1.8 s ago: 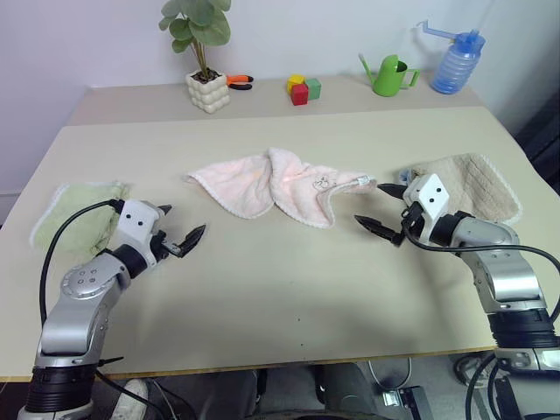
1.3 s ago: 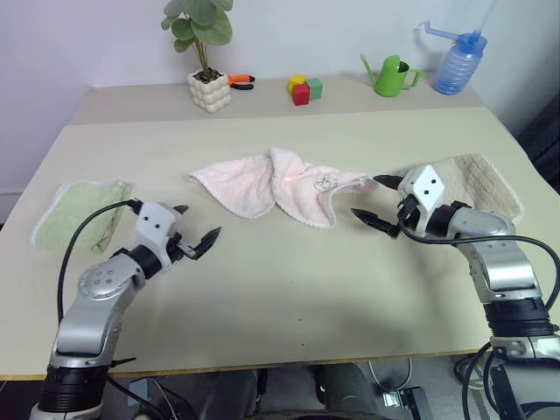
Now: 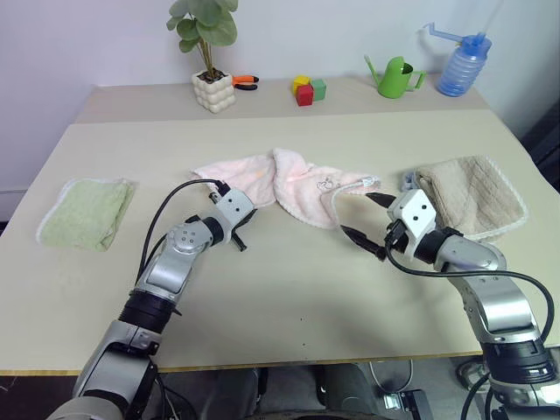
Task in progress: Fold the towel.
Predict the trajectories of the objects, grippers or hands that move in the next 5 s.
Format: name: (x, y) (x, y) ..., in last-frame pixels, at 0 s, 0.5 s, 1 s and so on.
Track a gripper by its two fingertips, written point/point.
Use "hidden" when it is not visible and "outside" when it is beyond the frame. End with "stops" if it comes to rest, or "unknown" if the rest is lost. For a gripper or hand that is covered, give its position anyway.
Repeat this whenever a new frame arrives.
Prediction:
pink towel: (283, 186) (281, 184) (280, 185) (281, 186) (279, 186) (277, 186) (272, 187) (271, 188) (266, 164) (261, 142) (264, 200)
left gripper: (252, 203)/(257, 208) (230, 199)/(234, 202) (224, 202)/(227, 204) (225, 202)/(229, 204) (227, 202)/(230, 204) (228, 202)/(231, 204) (228, 203)/(231, 205) (225, 205)/(228, 207) (167, 143)/(171, 144) (115, 95)/(119, 97) (125, 195)/(128, 198)
right gripper: (365, 194)/(339, 225) (328, 202)/(310, 237) (333, 188)/(318, 224) (346, 190)/(336, 224) (349, 188)/(343, 221) (350, 184)/(348, 216) (332, 185)/(335, 220) (319, 201)/(327, 223) (363, 149)/(365, 157) (404, 100)/(402, 108) (398, 191)/(395, 200)

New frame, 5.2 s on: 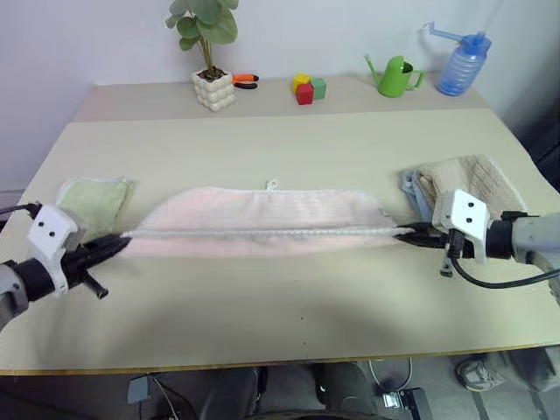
pink towel: (265, 224) (265, 227) (265, 223) (263, 219) (263, 219) (263, 218) (263, 216) (262, 216) (261, 216) (260, 217) (275, 216)
left gripper: (129, 235)/(132, 238) (138, 232)/(141, 234) (146, 217)/(151, 219) (150, 202)/(160, 209) (115, 180)/(148, 188) (258, 204)/(278, 233) (268, 208)/(288, 238) (271, 209)/(291, 240) (271, 212)/(291, 243) stops
right gripper: (396, 228)/(393, 236) (388, 217)/(383, 227) (379, 200)/(372, 211) (370, 184)/(360, 204) (403, 160)/(377, 192) (388, 224)/(363, 228) (372, 212)/(362, 217) (372, 210)/(367, 213) (371, 206)/(367, 209) (374, 205)/(370, 207) (371, 179)/(368, 181)

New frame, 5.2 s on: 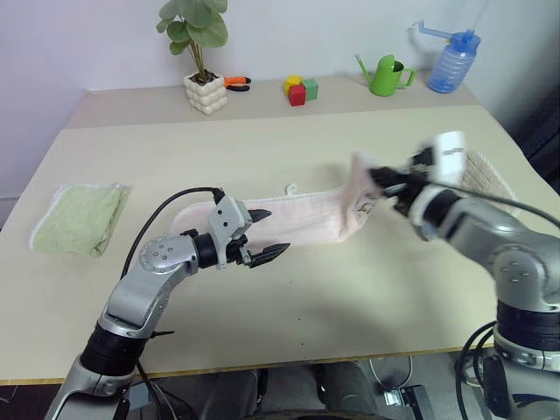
pink towel: (282, 216) (267, 219) (265, 220) (263, 221) (263, 221) (250, 219) (233, 216) (228, 210) (252, 212) (261, 216) (262, 216)
left gripper: (272, 213)/(291, 244) (244, 209)/(267, 235) (217, 203)/(242, 226) (194, 214)/(222, 231) (181, 250)/(208, 244) (168, 238)/(186, 230) (154, 213)/(162, 210) (177, 181)/(181, 181) (252, 195)/(260, 199) (269, 202)/(282, 214) (244, 182)/(255, 192)
right gripper: (370, 169)/(367, 171) (301, 206)/(290, 218) (299, 195)/(286, 212) (294, 206)/(292, 210) (295, 188)/(281, 218) (295, 185)/(278, 222) (294, 188)/(276, 225) (298, 189)/(279, 225) (308, 186)/(290, 222) (323, 184)/(308, 214) (317, 179)/(308, 193)

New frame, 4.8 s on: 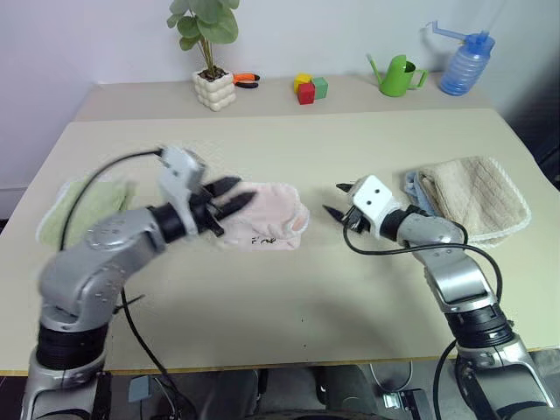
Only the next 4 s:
pink towel: (262, 216) (262, 216) (261, 217) (262, 217) (277, 218) (166, 124) (95, 183) (68, 199) (61, 202)
left gripper: (242, 178)/(257, 192) (248, 188)/(252, 192) (251, 213)/(255, 215) (200, 207)/(228, 203) (258, 224)/(262, 224) (154, 134)/(157, 132) (99, 203)/(98, 200) (106, 205)/(120, 207) (157, 187)/(200, 200)
right gripper: (336, 185)/(322, 205) (290, 171)/(288, 175) (281, 218)/(279, 221) (297, 203)/(281, 239) (300, 198)/(282, 236) (303, 193)/(283, 231) (299, 196)/(281, 234) (321, 188)/(300, 220) (358, 177)/(331, 200)

